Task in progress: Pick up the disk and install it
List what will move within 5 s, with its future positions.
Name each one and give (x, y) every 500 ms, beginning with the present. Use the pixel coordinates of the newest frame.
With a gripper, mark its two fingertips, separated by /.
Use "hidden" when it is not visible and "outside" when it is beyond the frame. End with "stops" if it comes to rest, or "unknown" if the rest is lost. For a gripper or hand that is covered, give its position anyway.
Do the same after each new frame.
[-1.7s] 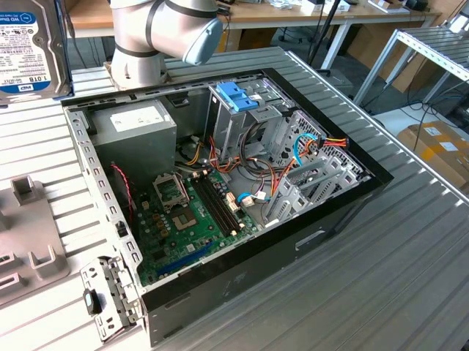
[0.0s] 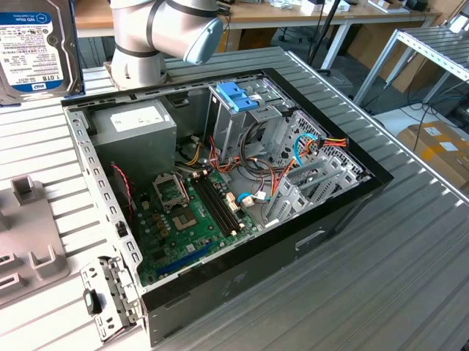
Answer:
hard disk in blue caddy: (23, 45) (26, 45) (30, 45) (34, 45) (38, 45) (41, 45) (44, 45) (48, 45) (52, 45) (55, 45) (65, 45)
gripper: outside outside outside outside (0, 10)/(6, 24) (5, 10)/(11, 24) (9, 10)/(15, 24) (14, 10)/(20, 24) (18, 10)/(24, 24) (21, 10)/(28, 24) (25, 10)/(32, 24)

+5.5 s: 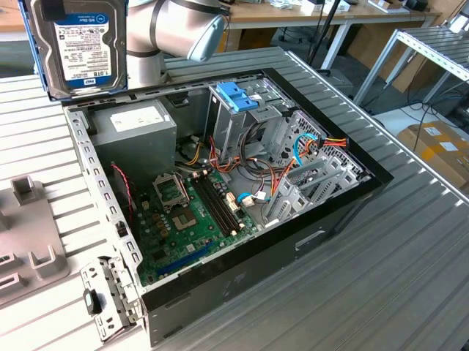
hard disk in blue caddy: (79, 45) (83, 45) (86, 45) (90, 45) (93, 45) (96, 45) (98, 45) (101, 45) (103, 45) (107, 45) (110, 45)
gripper: (41, 10)/(48, 23) (51, 10)/(58, 23) (55, 10)/(63, 23) (59, 10)/(67, 23) (62, 10)/(70, 23) (66, 10)/(73, 23) (68, 10)/(76, 23) (72, 10)/(79, 23) (75, 10)/(83, 23) (79, 10)/(87, 23) (82, 10)/(90, 23)

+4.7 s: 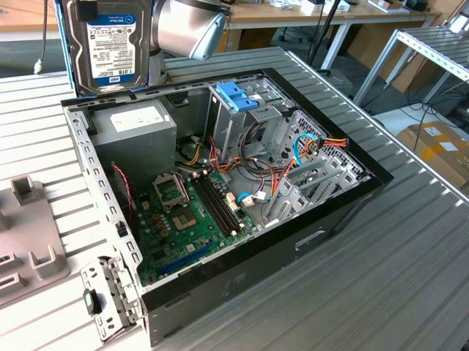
hard disk in blue caddy: (108, 45) (112, 45) (114, 45) (116, 45) (119, 45) (121, 45) (124, 45) (126, 45) (128, 45) (130, 45) (132, 45)
gripper: (80, 10)/(88, 23) (84, 10)/(92, 23) (86, 10)/(94, 23) (89, 10)/(97, 23) (92, 10)/(100, 23) (94, 10)/(102, 23) (97, 10)/(105, 23) (99, 10)/(107, 23) (101, 10)/(110, 23) (104, 10)/(113, 23) (106, 11)/(115, 23)

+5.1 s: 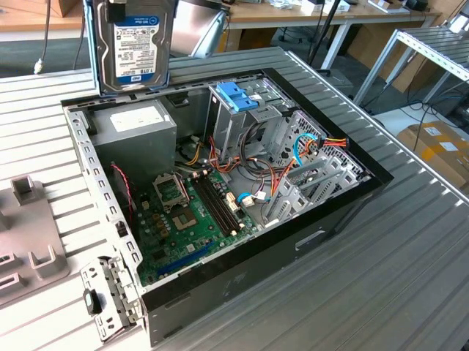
hard disk in blue caddy: (133, 45) (134, 46) (135, 46) (136, 46) (137, 46) (137, 46) (138, 46) (139, 46) stops
gripper: (107, 11)/(115, 24) (108, 12)/(116, 24) (109, 12)/(117, 24) (110, 12)/(118, 24) (111, 12)/(119, 25) (112, 13)/(120, 25) (113, 13)/(121, 25) (114, 13)/(122, 25) stops

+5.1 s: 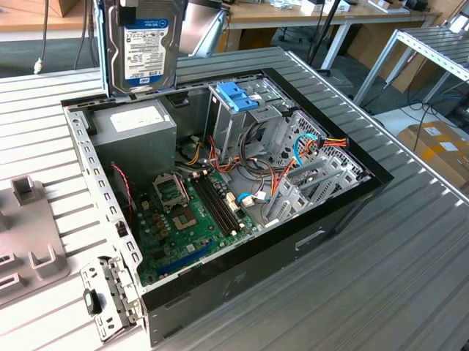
gripper: (117, 14)/(126, 26) (118, 14)/(127, 27) (119, 14)/(128, 27) (120, 15)/(129, 27) (121, 15)/(130, 27) (122, 15)/(131, 27) (123, 15)/(132, 28) stops

